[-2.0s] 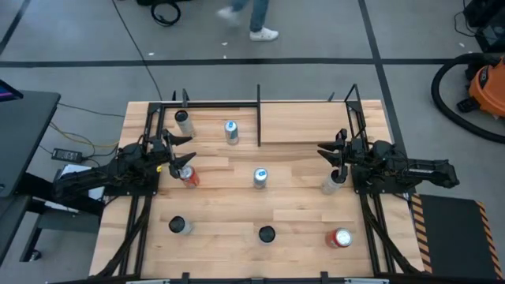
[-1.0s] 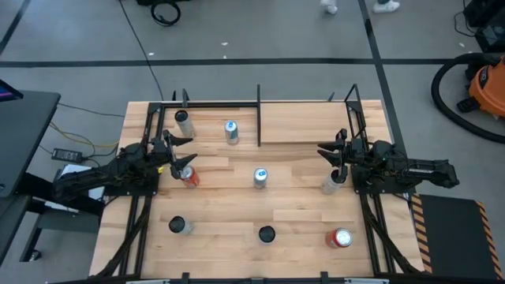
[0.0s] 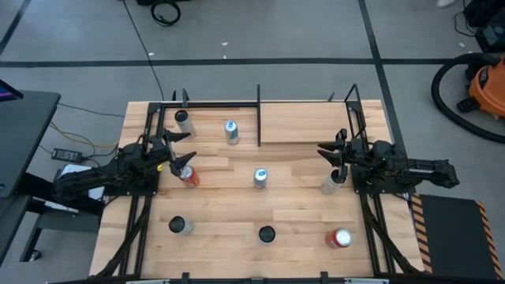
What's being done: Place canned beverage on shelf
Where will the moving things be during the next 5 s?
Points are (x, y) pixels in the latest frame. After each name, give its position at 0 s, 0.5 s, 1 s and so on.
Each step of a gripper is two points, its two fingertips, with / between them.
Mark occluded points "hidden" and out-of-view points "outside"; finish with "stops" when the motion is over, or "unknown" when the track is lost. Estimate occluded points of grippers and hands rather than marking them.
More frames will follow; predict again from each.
robot's left gripper: (191, 134)/(197, 152) (190, 132)/(195, 150) (186, 122)/(196, 138) (176, 110)/(192, 120) (173, 109)/(190, 117) (175, 111)/(192, 118) (173, 114)/(189, 123) (172, 117)/(188, 126) (160, 122)/(178, 131) (166, 124)/(183, 130) (175, 128)/(191, 132)

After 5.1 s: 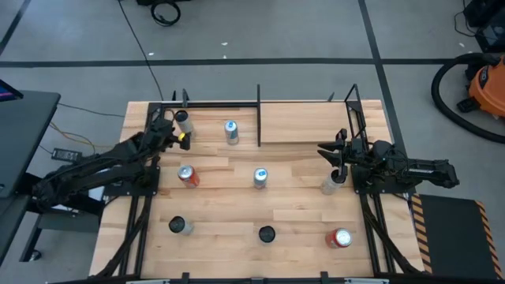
silver can with black top: (185, 124) (185, 124) (185, 124) (185, 124) (185, 124) (185, 124) (185, 124) (185, 124) (184, 124) (193, 125) (210, 127)
robot's left gripper: (175, 129)/(191, 133) (177, 130)/(192, 133) (180, 131)/(195, 134) (177, 131)/(193, 133) (179, 130)/(195, 131) (178, 126)/(194, 125) (180, 124)/(196, 124) (178, 123)/(194, 123) (180, 123)/(191, 123) (189, 124)/(199, 125) (213, 124)/(220, 131)

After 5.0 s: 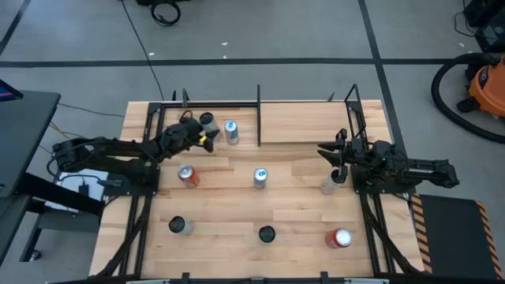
silver can with black top: (210, 127) (224, 127) (232, 126) (232, 132) (234, 138) (236, 146) (241, 153) (253, 154) (254, 151) stops
robot's left gripper: (213, 124)/(220, 131) (224, 122)/(231, 132) (234, 119)/(239, 131) (232, 127)/(237, 139) (236, 130)/(240, 142) (241, 143)/(242, 157) (247, 148)/(246, 162) (259, 149)/(257, 163) (260, 145)/(259, 159) stops
robot's right gripper: (317, 150)/(318, 145) (317, 150)/(318, 145) (317, 150)/(318, 145) (317, 150)/(318, 145) (317, 150)/(318, 145) (317, 150)/(318, 145) (320, 147)/(320, 142) (327, 143)/(328, 137) stops

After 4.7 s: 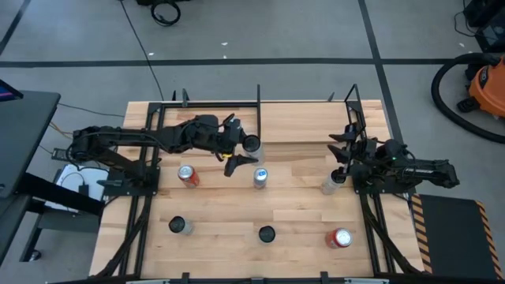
silver can with black top: (253, 151) (257, 149) (260, 148) (263, 146) (266, 145) stops
robot's left gripper: (260, 145)/(259, 159) (261, 144)/(259, 159) (262, 142)/(260, 157) (273, 140)/(272, 155) (277, 137)/(275, 150) (276, 138)/(274, 151) stops
robot's right gripper: (328, 144)/(329, 135) (329, 145)/(329, 135) (324, 152)/(324, 136) (322, 143)/(328, 126) (333, 135)/(334, 122) (335, 130)/(335, 119) (327, 131)/(328, 118) (306, 134)/(308, 117) (284, 144)/(284, 125) (270, 146)/(269, 127) (269, 144)/(269, 129)

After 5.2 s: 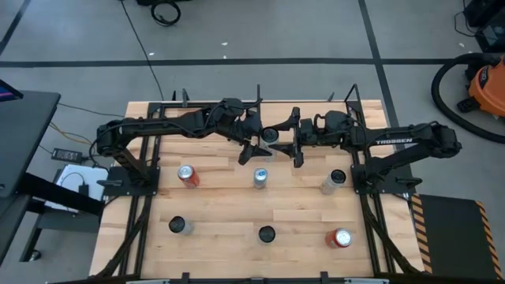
silver can with black top: (269, 144) (273, 142) (291, 128) (311, 108) (310, 106) (311, 112) (313, 115) (315, 118) stops
robot's left gripper: (274, 140)/(272, 154) (275, 137)/(272, 154) (270, 131)/(268, 147) (262, 136)/(259, 152) (261, 139)/(256, 155) stops
robot's right gripper: (269, 144)/(269, 129) (271, 143)/(271, 128) (290, 127)/(294, 112) (308, 105)/(316, 93) (307, 101)/(316, 93) (308, 107)/(318, 99) (312, 108)/(322, 100) (312, 113)/(321, 105) (311, 113)/(322, 105) (310, 114)/(323, 104) (316, 107)/(328, 97)

